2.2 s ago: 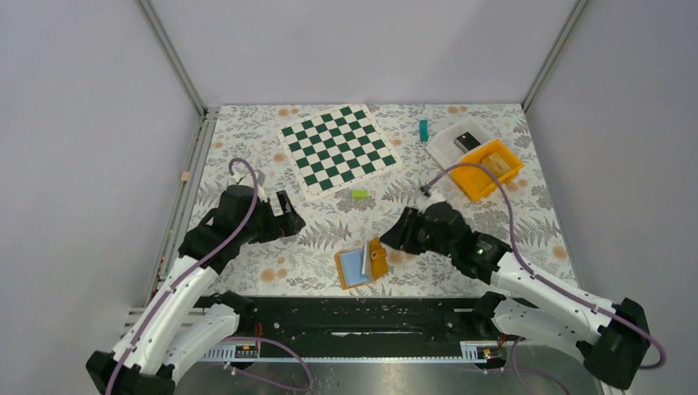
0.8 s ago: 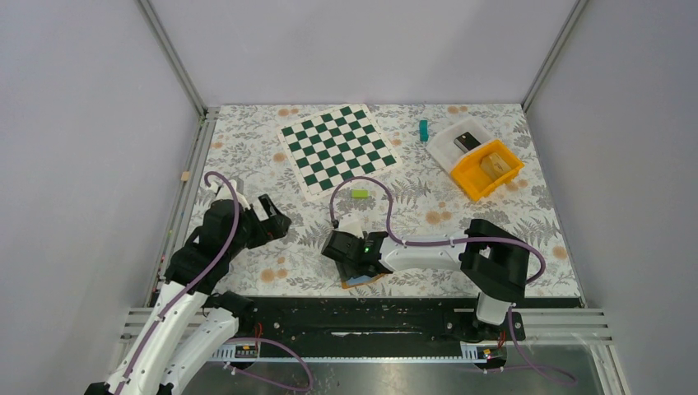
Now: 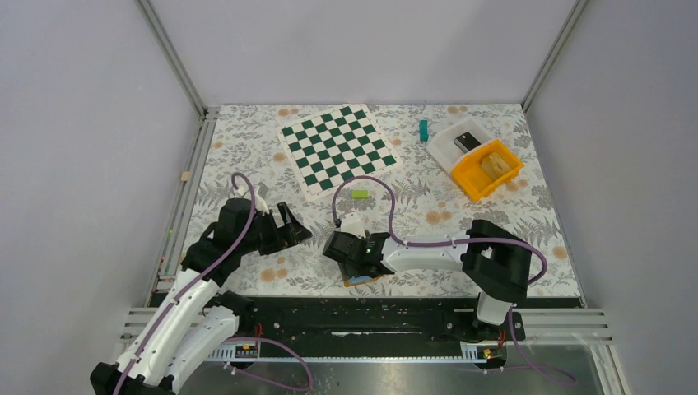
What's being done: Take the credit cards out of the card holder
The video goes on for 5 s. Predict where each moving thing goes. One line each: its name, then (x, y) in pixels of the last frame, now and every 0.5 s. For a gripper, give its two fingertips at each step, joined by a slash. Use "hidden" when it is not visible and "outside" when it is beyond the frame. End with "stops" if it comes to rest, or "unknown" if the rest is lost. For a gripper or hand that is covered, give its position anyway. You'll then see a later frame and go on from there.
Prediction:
orange card holder with blue sleeves: (364, 264) (365, 263) (365, 262) (367, 267) (369, 270) (369, 270) (374, 269) stops
robot's left gripper: (288, 241)/(310, 233) (295, 245)/(315, 237) (308, 257)/(326, 249) (332, 262)/(341, 259) (349, 263)/(352, 262) (360, 264)/(363, 264) (369, 262)/(373, 261) (387, 259)/(391, 259) (388, 251)/(393, 250) (359, 245)/(364, 244) (354, 263)/(358, 262)
robot's right gripper: (348, 268)/(365, 262) (350, 268)/(366, 262) (359, 264)/(364, 263) (362, 265)/(364, 265) (364, 267)/(367, 267) (364, 266)/(368, 266) (368, 266)/(381, 266) (381, 258)/(386, 258) (377, 269)/(380, 268) (382, 268)/(386, 269) (372, 265)/(376, 265)

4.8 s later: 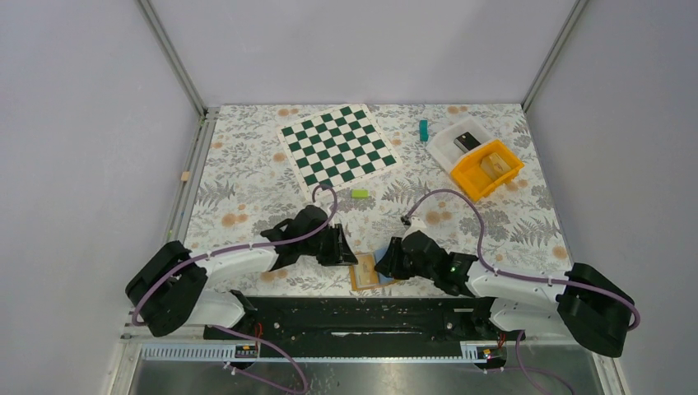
orange card holder with blue sleeves: (376, 268) (381, 268) (382, 268) (385, 270) (388, 271) (389, 271) (390, 271) stops
gold credit card: (365, 271) (369, 271) (369, 271) (373, 273) (375, 274) (376, 274) (377, 274) stops
robot's left gripper: (352, 262)/(357, 261) (352, 269)/(355, 269) (353, 269)/(355, 269) (359, 269)/(360, 269) (356, 269)/(359, 269) (363, 273)/(365, 273) (366, 274)/(367, 273) stops

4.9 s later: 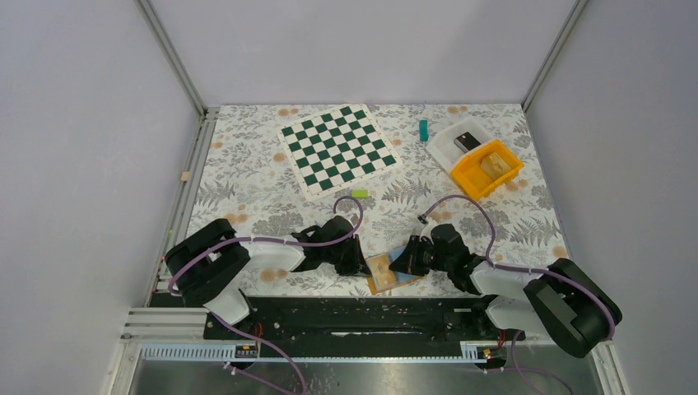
orange card holder with blue sleeves: (395, 270) (395, 269) (396, 269) (396, 270) (397, 270) (398, 270) (398, 270) (398, 268) (398, 268) (398, 268) (383, 261)
gold credit card: (382, 273) (383, 272) (385, 272) (385, 272) (386, 272) (386, 272) (387, 272) (387, 271) (393, 269) (401, 265) (404, 257)
robot's left gripper: (370, 274)/(370, 274) (370, 274)/(370, 274) (371, 274)/(371, 274) (371, 274)/(371, 274) (371, 274)/(371, 274) (372, 274)/(372, 274) (372, 274)/(373, 274) (372, 274)/(372, 274) (371, 274)/(372, 274) (371, 273)/(371, 273) (357, 263)/(361, 263)
robot's right gripper: (389, 267)/(389, 267) (389, 265)/(389, 265) (394, 264)/(394, 264) (397, 266)/(397, 266) (393, 268)/(397, 269) (394, 266)/(398, 267) (391, 266)/(394, 267) (391, 265)/(391, 265) (398, 264)/(398, 264) (408, 259)/(408, 259) (411, 251)/(411, 251)

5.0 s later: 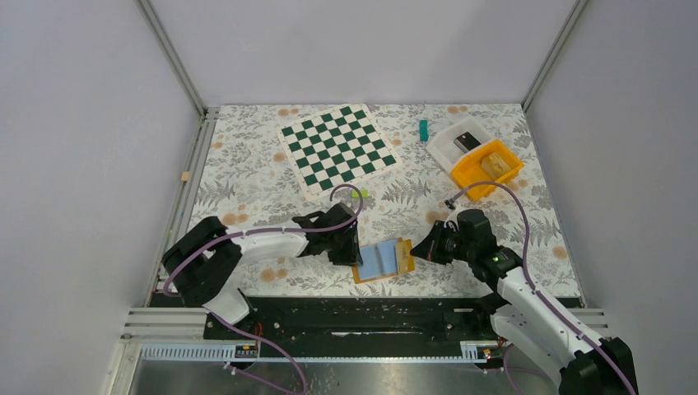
gold credit card: (405, 256) (397, 247) (393, 243) (387, 251) (383, 262) (380, 276) (380, 277) (383, 256) (411, 215) (486, 164) (496, 160)
robot's left gripper: (355, 263)/(361, 262) (365, 255)/(379, 252) (386, 256)/(391, 253) (387, 256)/(387, 256) (371, 284)/(372, 284) (372, 290)/(372, 290) (370, 290)/(370, 290) (352, 269)/(364, 271) (309, 228)/(336, 233) (269, 218)/(300, 221) (273, 224)/(306, 229)
robot's right gripper: (411, 251)/(411, 251) (404, 242)/(404, 242) (401, 240)/(401, 240) (399, 244)/(401, 245) (391, 248)/(395, 248) (381, 264)/(383, 263) (381, 267)/(381, 267) (383, 260)/(383, 260) (417, 204)/(417, 204) (499, 158)/(499, 158) (512, 153)/(512, 153)

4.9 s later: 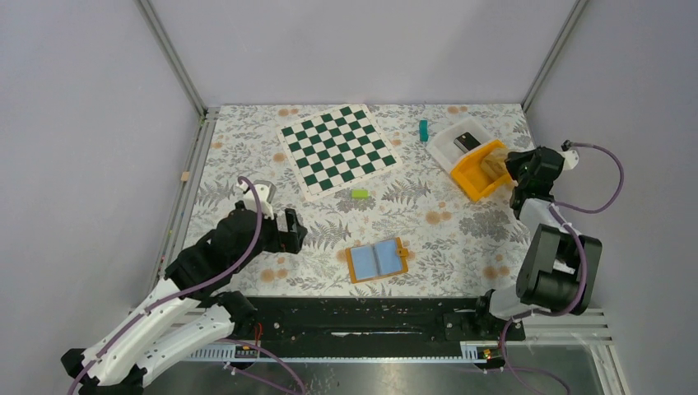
robot's right gripper: (512, 153)/(512, 153) (507, 157)/(507, 157) (510, 153)/(510, 153) (511, 158)/(511, 158) (512, 161)/(512, 161) (515, 158)/(516, 161) (516, 160)/(517, 166) (518, 167)/(518, 167) (517, 165)/(517, 165) (518, 160)/(518, 162) (522, 157)/(523, 165)

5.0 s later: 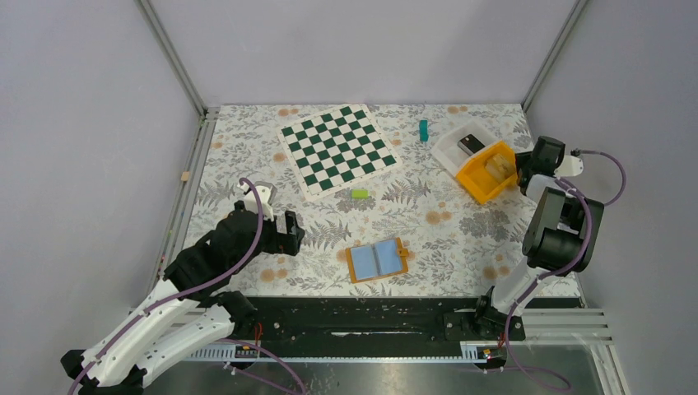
robot's left gripper: (271, 224)/(303, 231) (272, 225)/(305, 232) (299, 238)/(327, 242) (303, 246)/(328, 245) (264, 234)/(293, 231) (248, 231)/(278, 227) (249, 231)/(279, 227) (249, 231)/(279, 227) (250, 231)/(280, 227) (284, 240)/(310, 240) (311, 251)/(332, 248)
robot's right gripper: (522, 157)/(524, 166) (518, 150)/(522, 159) (439, 170)/(446, 175) (371, 250)/(387, 249) (348, 259)/(370, 254) (345, 266)/(368, 258) (353, 268)/(373, 261) (355, 269)/(376, 261) (358, 267)/(370, 263) (356, 265)/(367, 263) (363, 263)/(373, 262)

